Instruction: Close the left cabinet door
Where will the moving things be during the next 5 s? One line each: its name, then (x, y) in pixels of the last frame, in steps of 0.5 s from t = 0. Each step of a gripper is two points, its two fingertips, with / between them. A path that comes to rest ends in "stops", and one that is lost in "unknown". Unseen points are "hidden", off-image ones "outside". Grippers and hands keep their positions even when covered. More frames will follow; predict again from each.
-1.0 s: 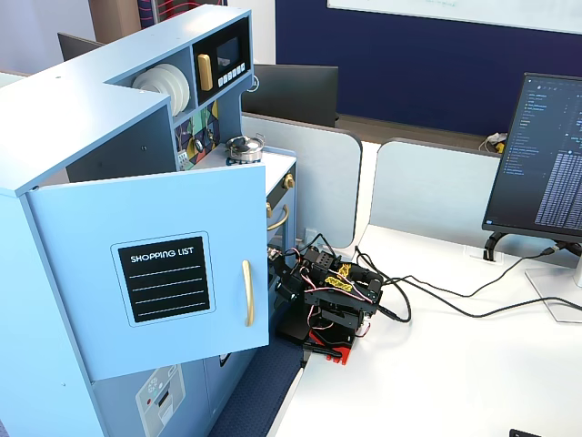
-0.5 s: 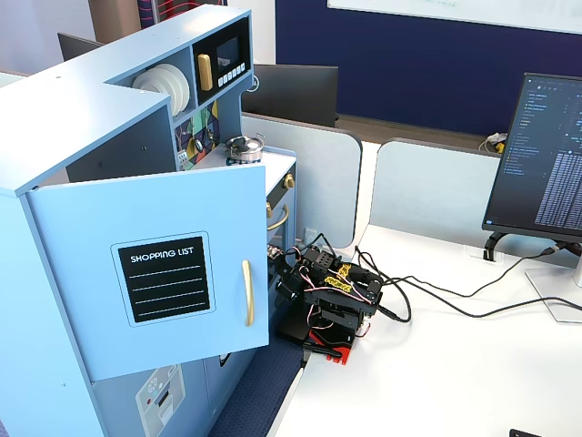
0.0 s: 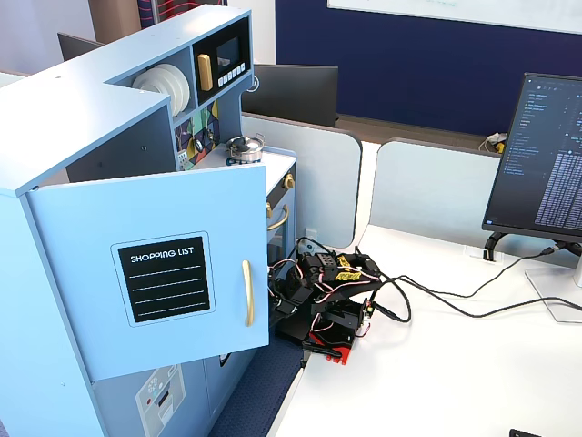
light blue cabinet door with shopping list: (160, 270) (160, 270) (160, 270) (159, 268) (158, 265) (151, 257) (135, 240) (116, 235) stops
black robot gripper: (249, 323)/(253, 329) (271, 341)/(281, 345) (292, 352)/(305, 356) (276, 354)/(289, 358) (260, 356)/(273, 361) (233, 340)/(243, 347) (187, 299)/(193, 308) (175, 268)/(178, 277) (198, 284)/(202, 292) (228, 281)/(230, 286) (257, 296)/(260, 299)

